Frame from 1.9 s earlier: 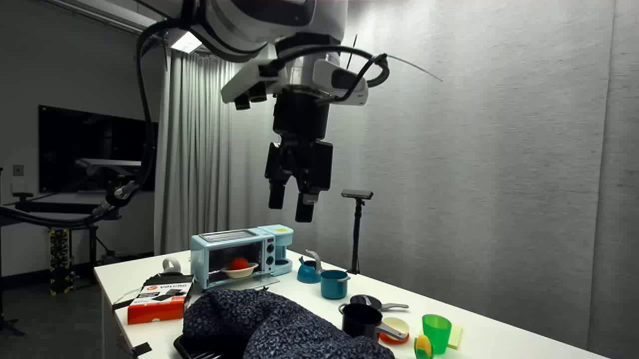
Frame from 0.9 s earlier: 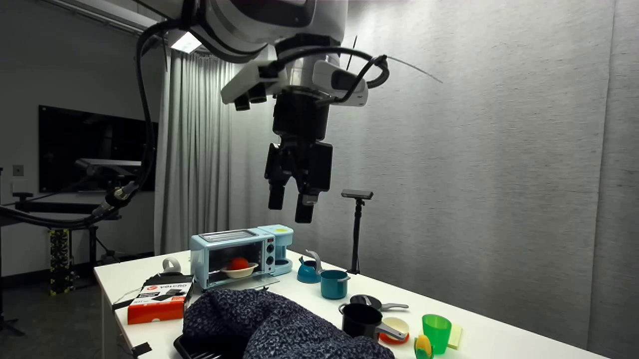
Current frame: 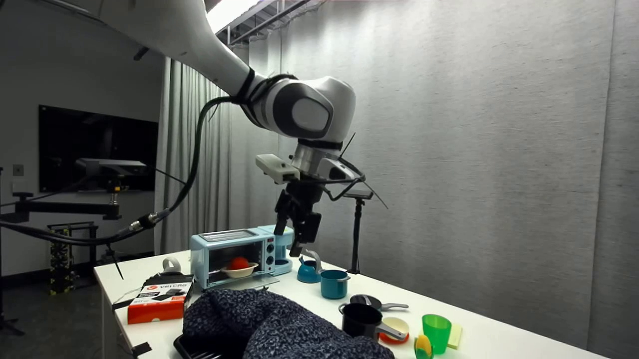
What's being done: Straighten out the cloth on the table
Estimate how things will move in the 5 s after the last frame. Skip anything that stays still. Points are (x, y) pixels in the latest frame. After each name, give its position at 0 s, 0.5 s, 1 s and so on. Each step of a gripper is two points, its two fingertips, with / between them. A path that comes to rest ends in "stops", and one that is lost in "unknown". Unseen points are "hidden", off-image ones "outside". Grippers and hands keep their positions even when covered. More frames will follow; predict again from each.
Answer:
gripper: (294, 256)/(279, 237) (277, 276)/(260, 258) (278, 276)/(262, 258) (273, 285)/(263, 264) (243, 294)/(234, 275) (244, 303)/(233, 286) (244, 305)/(235, 292) (254, 304)/(245, 291) (251, 308)/(244, 296) (246, 297)/(245, 294) (265, 274)/(265, 272)

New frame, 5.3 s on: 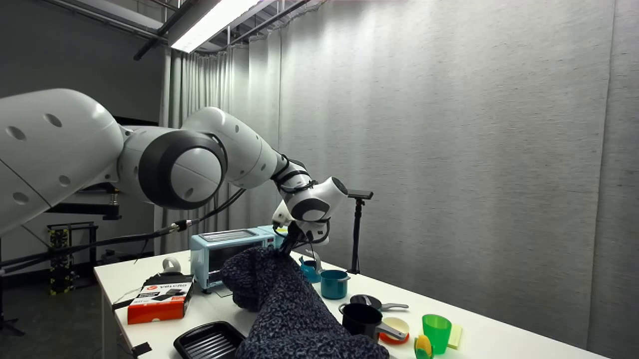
dark blue patterned cloth: (294, 317) (286, 321) (280, 324) (281, 324) (281, 324) (281, 324) (285, 325) (288, 326) (297, 328) (311, 329) (303, 332)
gripper: (277, 258)/(278, 257) (247, 280)/(247, 279) (235, 298)/(235, 295) (277, 305)/(266, 299) (325, 326)/(314, 310) (319, 346)/(312, 325) outside/(311, 352) outside outside/(352, 356) (366, 330)/(364, 327) outside/(383, 358)

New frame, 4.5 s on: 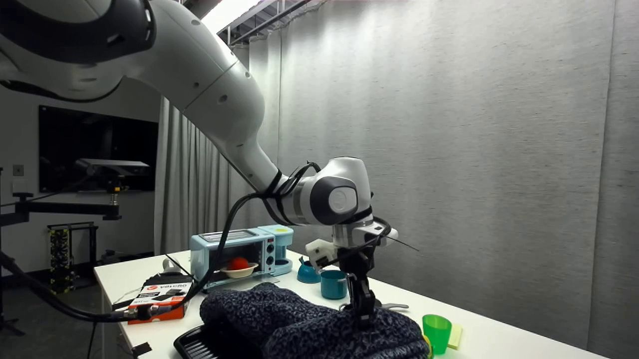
dark blue patterned cloth: (312, 329) (303, 332) (299, 332) stops
gripper: (364, 329)/(363, 326) outside/(384, 358) outside/(329, 342) outside/(303, 343) (263, 341)/(262, 318) outside/(260, 346) outside/(279, 344) outside/(282, 335) outside/(280, 338) outside outside

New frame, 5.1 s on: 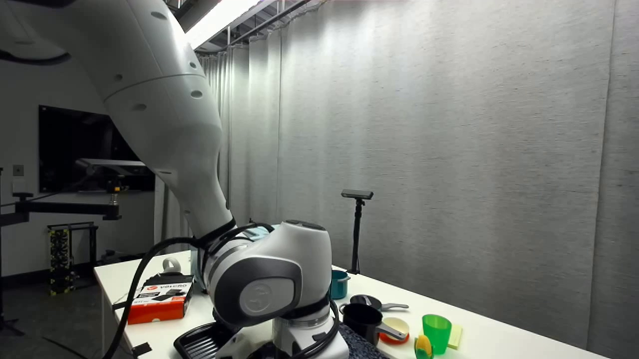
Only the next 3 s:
gripper: outside outside outside outside outside/(305, 357) outside/(288, 334) outside/(273, 337)

